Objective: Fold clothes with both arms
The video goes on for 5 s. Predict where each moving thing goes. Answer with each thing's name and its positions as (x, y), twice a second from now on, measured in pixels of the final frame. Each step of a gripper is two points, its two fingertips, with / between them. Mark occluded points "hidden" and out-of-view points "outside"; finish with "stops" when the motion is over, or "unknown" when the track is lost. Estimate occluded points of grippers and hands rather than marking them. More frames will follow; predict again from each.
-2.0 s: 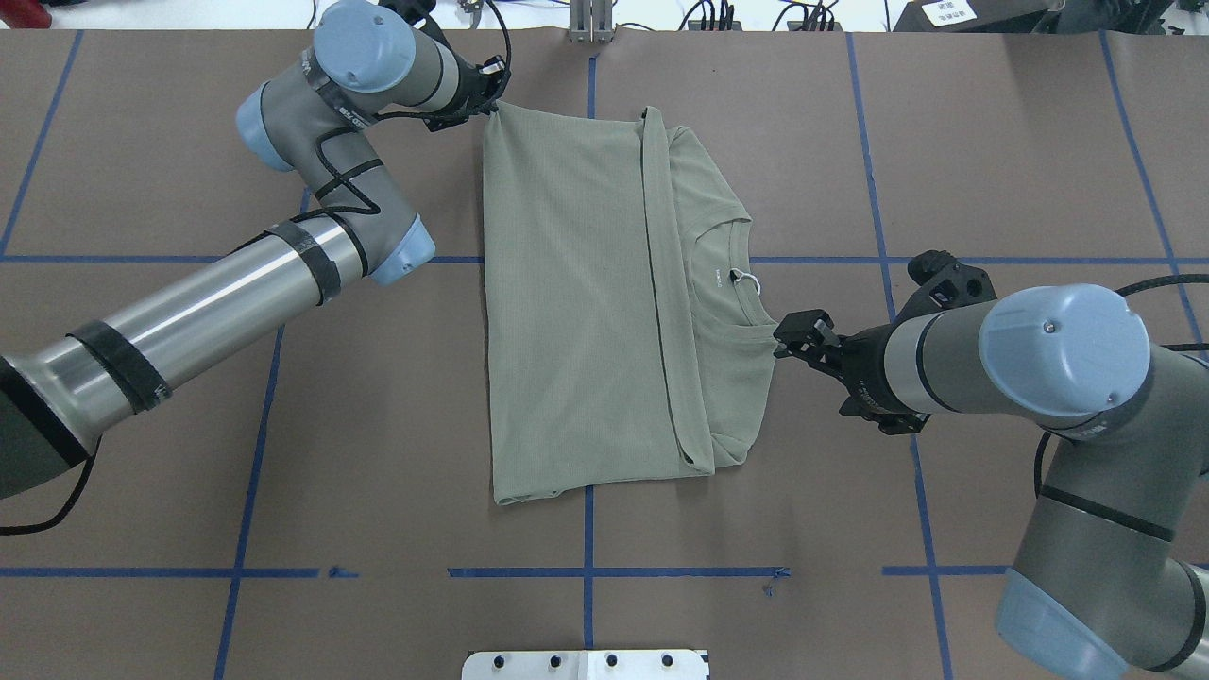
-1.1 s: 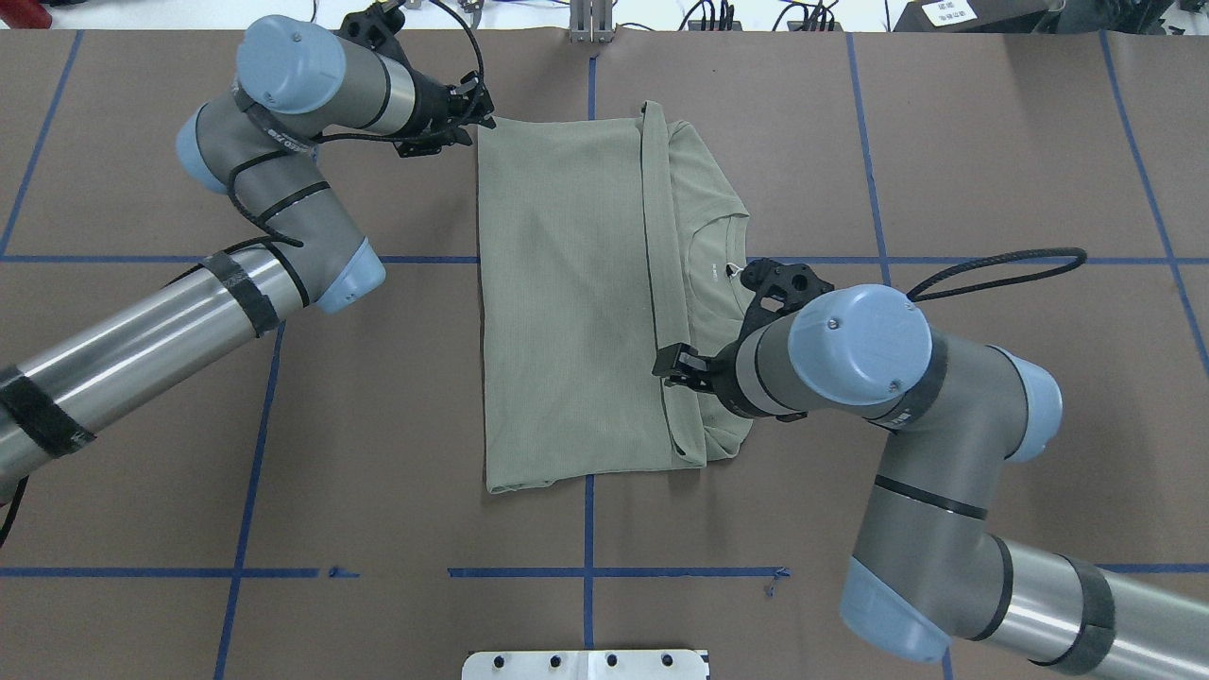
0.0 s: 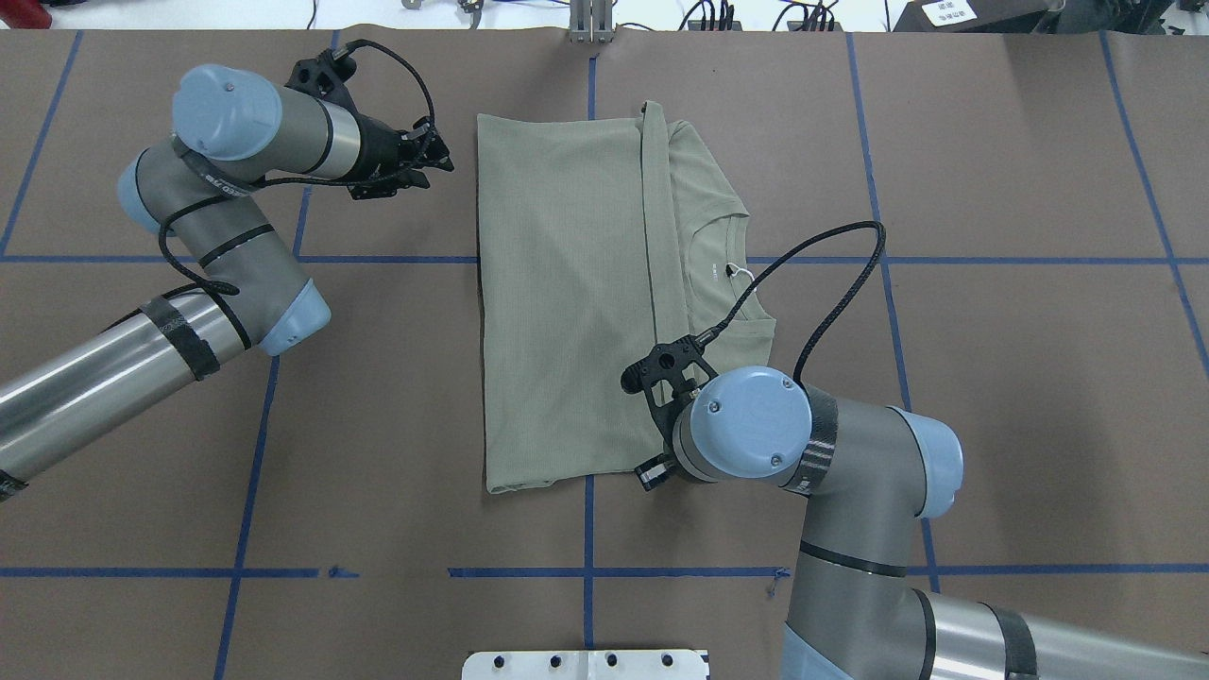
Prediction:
robot's right gripper: (674, 459)/(682, 455) (686, 444)/(686, 444) (744, 444)/(744, 444) (792, 458)/(792, 458) (788, 463)/(801, 455) (749, 459)/(801, 451) (733, 434)/(788, 462) (728, 411)/(778, 445) (729, 405)/(779, 442) (727, 406)/(779, 444) (732, 414)/(769, 442)

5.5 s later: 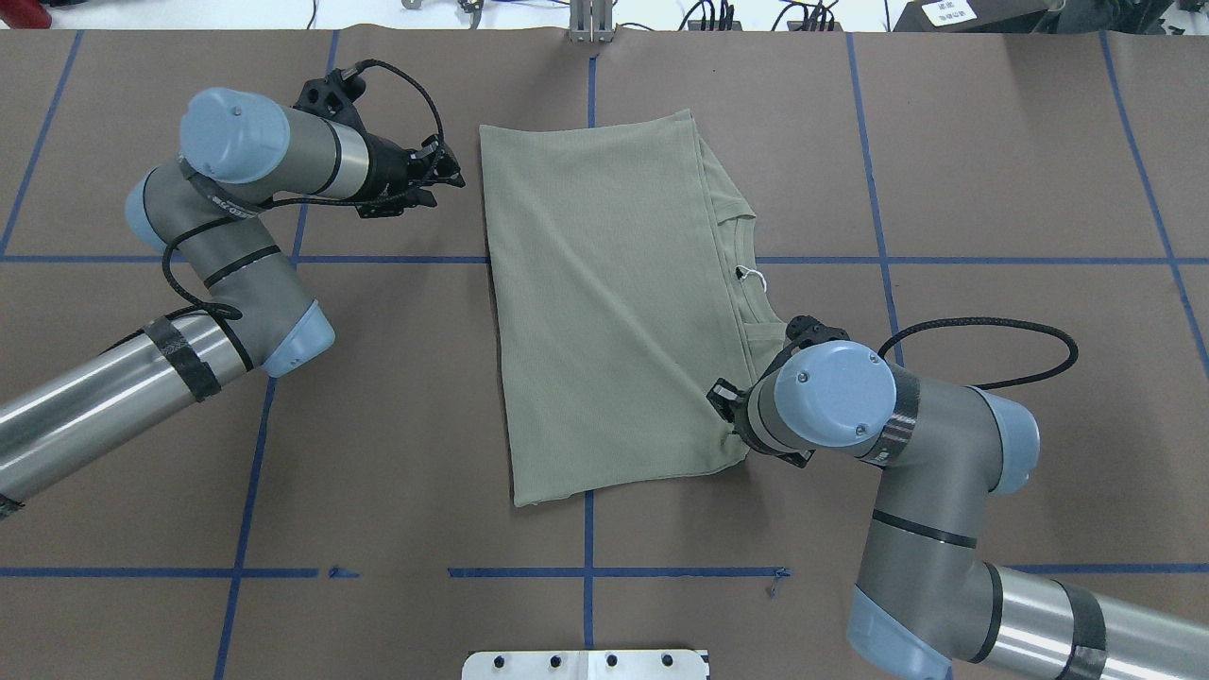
olive green T-shirt: (627, 308) (627, 310) (629, 325) (629, 325) (629, 325) (629, 325) (629, 325) (634, 339) (630, 293) (628, 272) (627, 257)
robot's left gripper: (436, 199)/(462, 181) (432, 210)/(457, 191) (476, 310)/(502, 287) (489, 436)/(519, 413) (495, 490)/(526, 468) (496, 509)/(527, 488) (509, 501)/(519, 495) (534, 501)/(536, 500) (511, 377)/(513, 375) (501, 250)/(503, 249) (501, 192)/(503, 191)
robot's right gripper: (740, 430)/(743, 432) (736, 435)/(739, 438) (732, 463)/(735, 466) (733, 467)/(737, 469) (733, 467)/(736, 470) (732, 467)/(735, 470) (734, 467)/(737, 470) (739, 462)/(743, 465) (749, 389)/(753, 392) (723, 273)/(727, 276) (705, 215)/(708, 218)

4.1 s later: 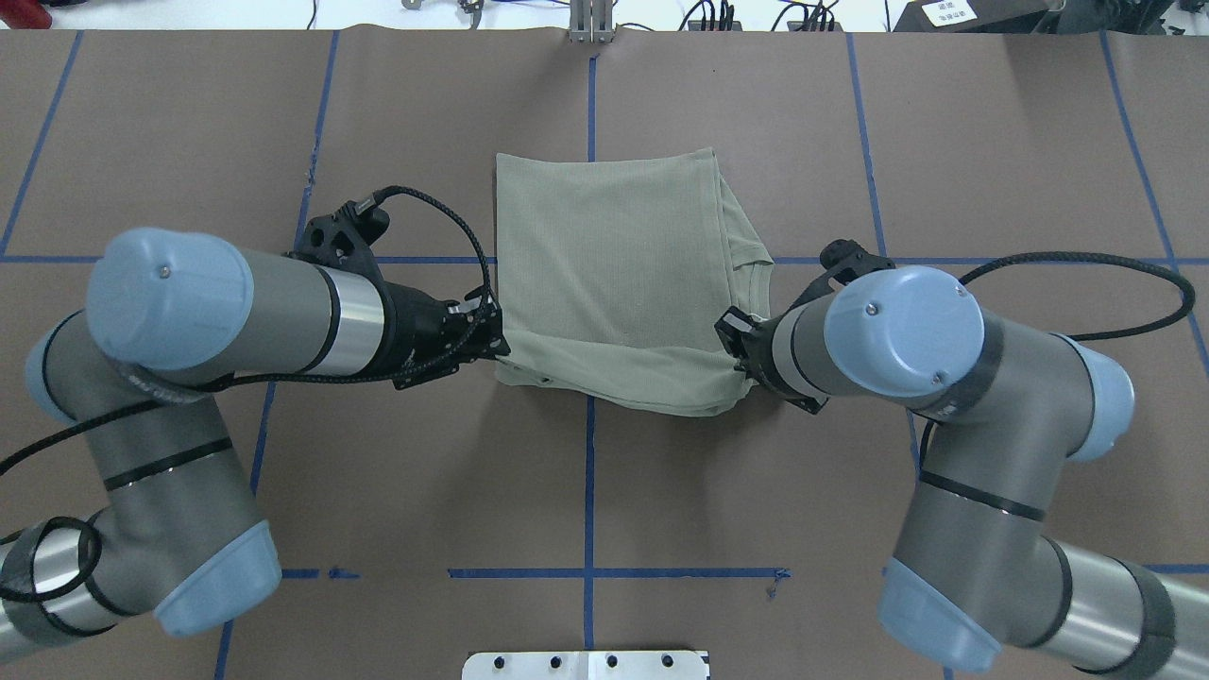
olive green T-shirt: (629, 283) (628, 269) (627, 254) (625, 240) stops
robot's left gripper: (504, 348)/(506, 346) (501, 233)/(503, 232) (503, 185)/(504, 184) (488, 157)/(491, 155) (454, 142)/(482, 128) (434, 152)/(461, 140) (405, 137)/(432, 123) (398, 132)/(430, 115) (394, 126)/(432, 105) (376, 139)/(413, 119) (318, 162)/(356, 149)
robot's right gripper: (742, 365)/(745, 368) (719, 257)/(722, 260) (704, 208)/(707, 210) (709, 177)/(722, 184) (769, 111)/(828, 122) (767, 130)/(812, 141) (692, 226)/(693, 227) (668, 229)/(668, 229) (736, 148)/(736, 148) (814, 73)/(814, 73) (941, 104)/(941, 104)

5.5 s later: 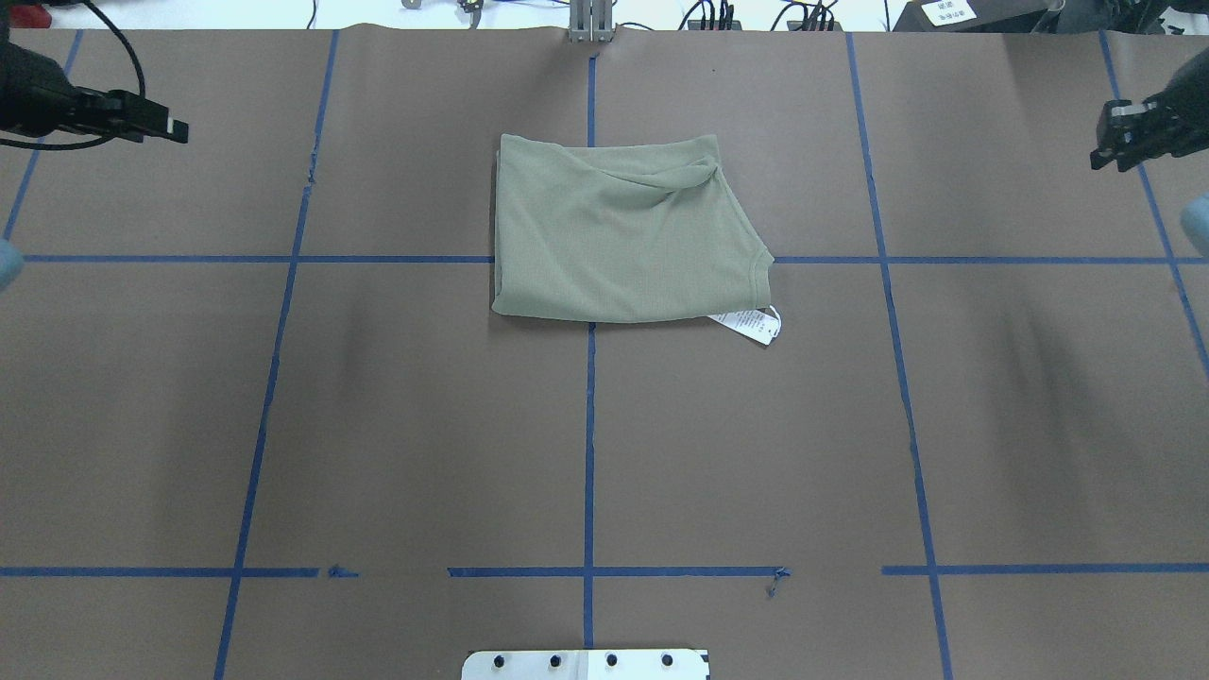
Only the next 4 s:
robot's left gripper: (145, 133)/(187, 135) outside outside outside outside outside outside outside outside
robot's right gripper: (1097, 165)/(1113, 166) outside outside outside outside outside outside outside outside

